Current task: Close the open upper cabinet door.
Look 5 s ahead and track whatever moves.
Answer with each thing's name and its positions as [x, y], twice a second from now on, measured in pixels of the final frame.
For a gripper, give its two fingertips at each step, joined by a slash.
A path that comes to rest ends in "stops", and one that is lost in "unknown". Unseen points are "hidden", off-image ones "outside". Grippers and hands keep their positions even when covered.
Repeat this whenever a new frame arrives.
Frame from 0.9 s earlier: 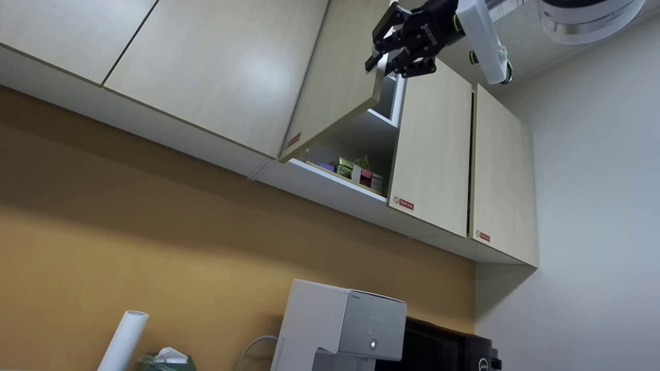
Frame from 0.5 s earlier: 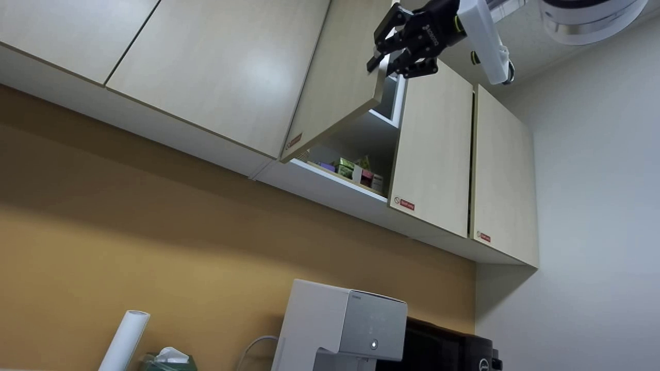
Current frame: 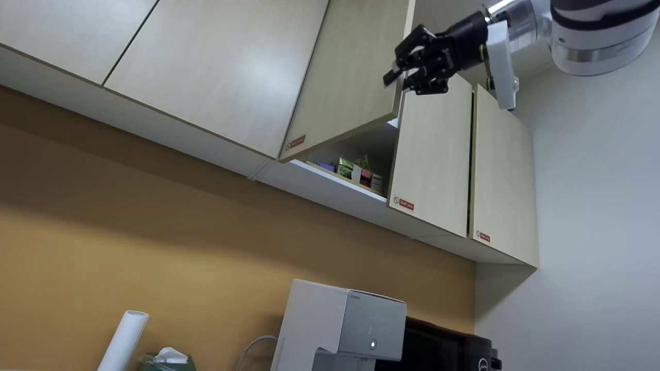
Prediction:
light wood cabinet door: [353, 55] [362, 62] [365, 65] [367, 68] [369, 71] [370, 74] [370, 76] [371, 78] [371, 80] stops
gripper: [388, 91]/[382, 82] [405, 111]/[403, 103] [407, 115]/[406, 107] [409, 117]/[408, 110] [413, 127]/[413, 120] [415, 138]/[417, 132] [415, 141]/[417, 135] [416, 146]/[418, 141] [415, 150]/[418, 145] [407, 155]/[409, 151] [405, 158]/[408, 154]

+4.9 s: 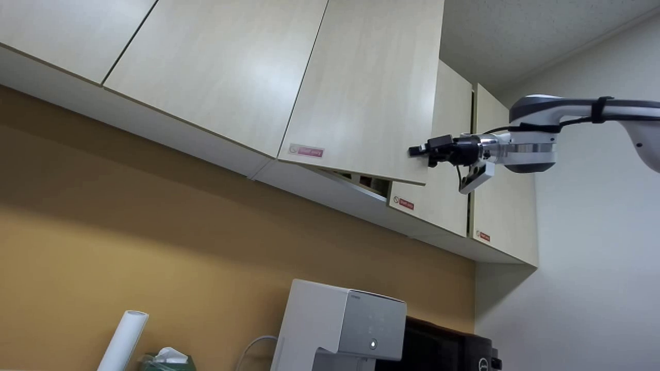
light wood cabinet door: [369, 83] [368, 86] [366, 88] [365, 88] [364, 90] [364, 90] [363, 90] [363, 90] stops
gripper: [405, 158]/[408, 153] [408, 161]/[410, 157] [405, 166]/[407, 162] [399, 169]/[400, 165] [398, 169]/[400, 166] [402, 167]/[405, 163] [402, 167]/[404, 164] [401, 168]/[403, 165] [399, 168]/[402, 166] [389, 170]/[391, 167] [393, 169]/[399, 163]

